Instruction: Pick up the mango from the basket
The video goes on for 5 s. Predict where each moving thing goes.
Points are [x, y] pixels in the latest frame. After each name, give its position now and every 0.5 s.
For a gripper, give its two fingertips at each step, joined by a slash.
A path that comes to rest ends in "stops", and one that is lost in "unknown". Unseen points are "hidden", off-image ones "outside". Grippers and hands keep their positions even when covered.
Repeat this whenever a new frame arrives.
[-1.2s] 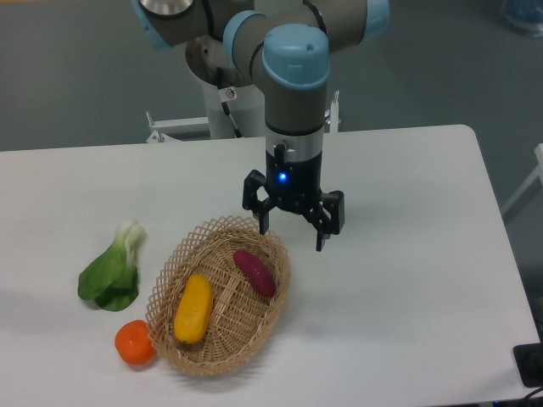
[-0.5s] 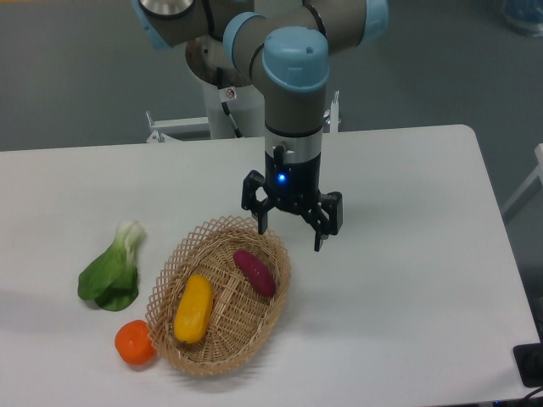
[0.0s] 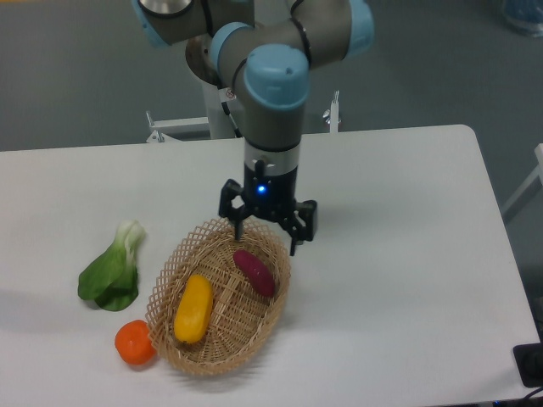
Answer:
yellow mango: [193, 309] [193, 309] [193, 309] [193, 309] [193, 309] [192, 310] [201, 307] [271, 277] [359, 235] [404, 201] [408, 198]
gripper: [290, 251]/[240, 237] [236, 282]/[188, 267] [216, 303]/[172, 286] [214, 309]/[172, 291] [217, 312]/[175, 295] [209, 310]/[184, 300] [208, 308]/[184, 299] [268, 284]/[240, 276] [394, 227]/[367, 219] [421, 200]/[394, 190] [426, 199]/[399, 189]

